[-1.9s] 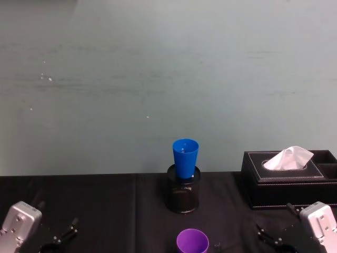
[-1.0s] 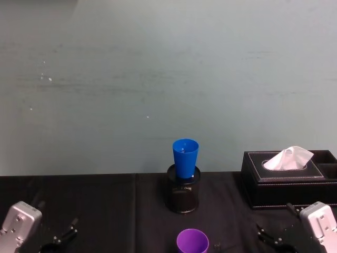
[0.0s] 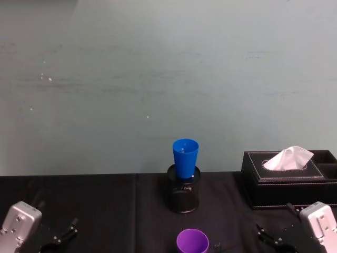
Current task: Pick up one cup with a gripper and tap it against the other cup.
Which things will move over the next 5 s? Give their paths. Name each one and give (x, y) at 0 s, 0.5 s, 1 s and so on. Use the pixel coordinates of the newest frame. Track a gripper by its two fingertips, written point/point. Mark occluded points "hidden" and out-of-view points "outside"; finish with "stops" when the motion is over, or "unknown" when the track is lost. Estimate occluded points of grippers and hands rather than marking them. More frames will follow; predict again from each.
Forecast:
right gripper: (258, 226)/(289, 205) (258, 224)/(289, 203) (258, 222)/(289, 202) (258, 220)/(289, 200) (247, 241)/(268, 218) (234, 252)/(247, 234) (214, 252)/(227, 242) (194, 252)/(210, 237) (187, 252)/(202, 234) (182, 252)/(197, 232) (182, 252)/(196, 233)

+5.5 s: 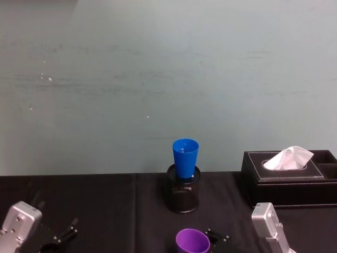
purple plastic cup: (192, 250) (194, 234) (196, 219) (197, 206) (197, 207) (197, 207) (197, 207) (197, 207) (197, 207) (197, 207) (195, 205)
right gripper: (182, 252)/(194, 235) (183, 237)/(196, 218) (184, 221)/(198, 201) (185, 208)/(199, 187) (185, 209)/(199, 187) (185, 209)/(199, 188) (185, 209)/(199, 188) (185, 209)/(199, 188) (185, 209)/(199, 188) (185, 209)/(199, 188) (183, 207)/(197, 186)

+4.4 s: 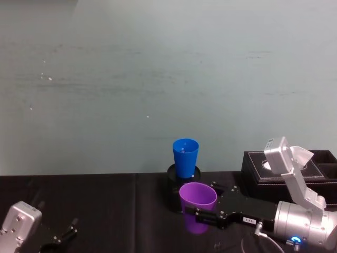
purple plastic cup: (197, 207) (195, 208) (194, 196) (195, 192) (194, 193) (194, 190) (193, 186) (191, 177) (191, 173) (191, 169) (191, 166)
right gripper: (185, 209)/(199, 188) (183, 210)/(197, 188) (182, 197)/(197, 177) (182, 193)/(198, 174) (182, 194)/(198, 175) (182, 190)/(198, 172) (181, 186)/(197, 168) (179, 176)/(196, 161) (178, 171)/(196, 158) (177, 166)/(196, 155) (177, 162)/(196, 151)

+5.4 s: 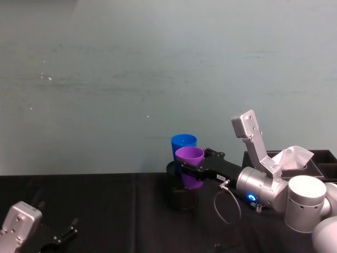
purple plastic cup: (190, 167) (190, 167) (190, 167) (190, 167) (190, 167) (190, 167) (190, 170) (192, 182) (196, 199) (199, 219) (202, 240)
right gripper: (177, 163)/(196, 152) (177, 163)/(196, 152) (177, 163)/(196, 152) (177, 163)/(196, 152) (177, 163)/(196, 152) (177, 163)/(196, 152) (176, 167)/(195, 155) (178, 179)/(197, 164) (182, 198)/(201, 180) (185, 220)/(204, 202) (188, 242)/(206, 223)

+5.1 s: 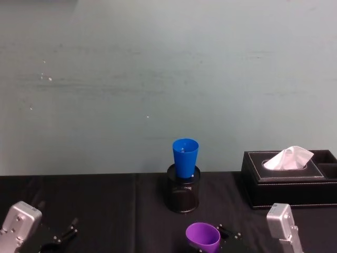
purple plastic cup: (203, 244) (202, 246) (201, 248) (201, 247) (203, 248) (204, 250) stops
right gripper: (189, 247)/(206, 227) (188, 249)/(206, 229) (187, 250)/(205, 231) (187, 250)/(205, 229) (189, 246)/(208, 224) (190, 243)/(211, 219) (194, 235)/(217, 211) (211, 213)/(237, 196) (246, 207)/(278, 201) (249, 208)/(281, 203) (251, 209)/(283, 203)

